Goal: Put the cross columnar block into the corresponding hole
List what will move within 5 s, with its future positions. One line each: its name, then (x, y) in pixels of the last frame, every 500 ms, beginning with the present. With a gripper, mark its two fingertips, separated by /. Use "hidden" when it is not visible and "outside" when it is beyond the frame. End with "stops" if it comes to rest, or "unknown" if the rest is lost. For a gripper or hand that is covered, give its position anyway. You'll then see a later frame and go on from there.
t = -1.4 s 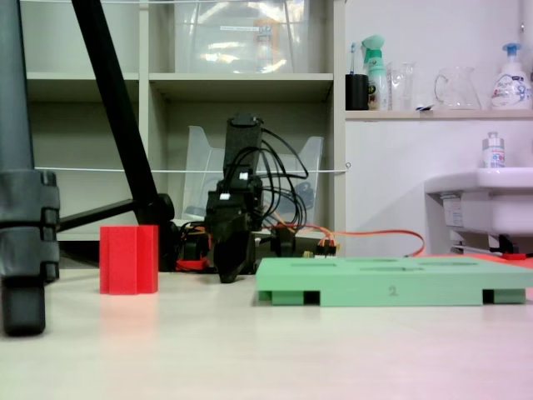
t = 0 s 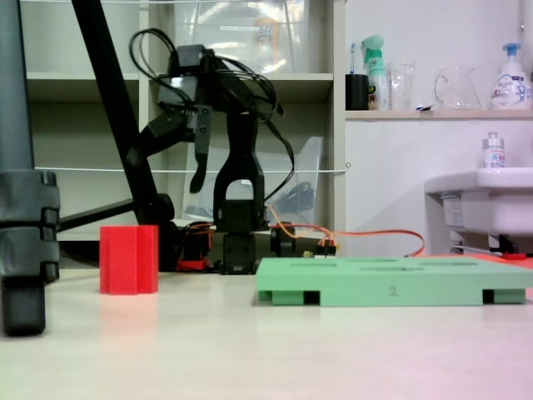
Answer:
red cross-shaped block: (129, 259) (129, 259) (129, 259) (135, 258) (153, 246) (208, 209) (308, 205) (371, 211) (380, 222) (387, 226) (390, 238)
gripper: (133, 182)/(185, 187) (111, 221)/(167, 222) (97, 237)/(154, 239) (102, 264)/(157, 263) (126, 237)/(174, 236) (189, 179)/(236, 180) (324, 193)/(372, 182) (344, 200)/(392, 185) (353, 211)/(401, 198) (362, 214)/(411, 201) (368, 234)/(417, 221)

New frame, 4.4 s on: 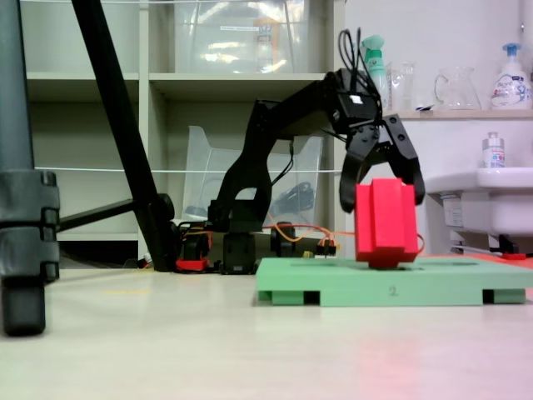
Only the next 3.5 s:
red cross-shaped block: (386, 223) (390, 235) (393, 248) (394, 258) stops
gripper: (360, 213)/(409, 200) (366, 233)/(416, 221) (368, 237)/(418, 224) (360, 227)/(418, 212) (229, 28)/(277, 51) (200, 153)/(219, 184) (229, 262)/(235, 285) (229, 262)/(236, 285)

